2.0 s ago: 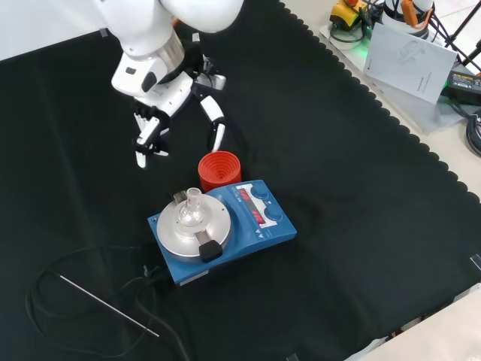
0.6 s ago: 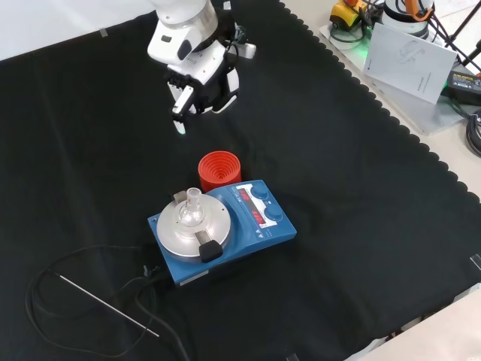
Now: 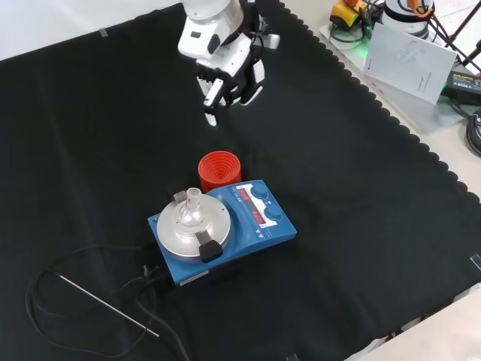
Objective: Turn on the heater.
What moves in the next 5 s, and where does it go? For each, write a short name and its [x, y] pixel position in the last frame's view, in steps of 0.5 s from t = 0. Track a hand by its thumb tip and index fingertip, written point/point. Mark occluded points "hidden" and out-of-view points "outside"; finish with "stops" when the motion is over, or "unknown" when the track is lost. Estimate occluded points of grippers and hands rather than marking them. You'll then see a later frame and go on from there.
white five-fingered robot hand: [243, 105]/[213, 124] [261, 96]/[240, 117] [284, 93]/[259, 118] [300, 90]/[275, 117] [318, 88]/[294, 115] [337, 86]/[313, 114] [356, 88]/[333, 116] [354, 88]/[330, 115] [352, 88]/[326, 114] [342, 101]/[316, 129] [334, 113]/[306, 142]

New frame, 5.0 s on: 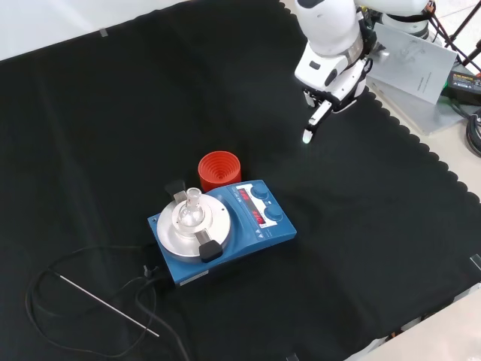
white five-fingered robot hand: [334, 113]/[306, 142] [331, 116]/[303, 145] [324, 124]/[293, 153] [319, 129]/[289, 159] [323, 135]/[292, 166] [322, 141]/[291, 174] [318, 148]/[286, 181] [312, 154]/[279, 188] [308, 157]/[274, 191] [305, 162]/[272, 197] [304, 166]/[270, 201]

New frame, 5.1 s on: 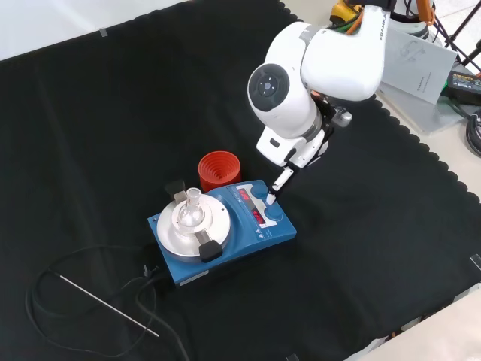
white five-fingered robot hand: [304, 167]/[269, 202] [304, 166]/[270, 202] [308, 165]/[272, 201] [316, 163]/[280, 199] [327, 161]/[292, 197] [331, 164]/[295, 201] [330, 166]/[294, 205] [324, 168]/[288, 206] [318, 167]/[282, 205] [314, 168]/[278, 205] [313, 170]/[277, 208]

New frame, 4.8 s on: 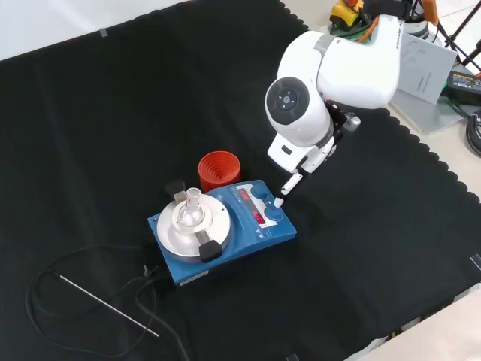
white five-fingered robot hand: [313, 168]/[277, 206] [313, 172]/[277, 210] [311, 174]/[275, 211] [307, 174]/[272, 211] [304, 173]/[269, 210] [301, 155]/[265, 190] [294, 126]/[258, 158] [287, 106]/[250, 134] [280, 94]/[240, 118] [276, 87]/[235, 108] [275, 82]/[233, 102]

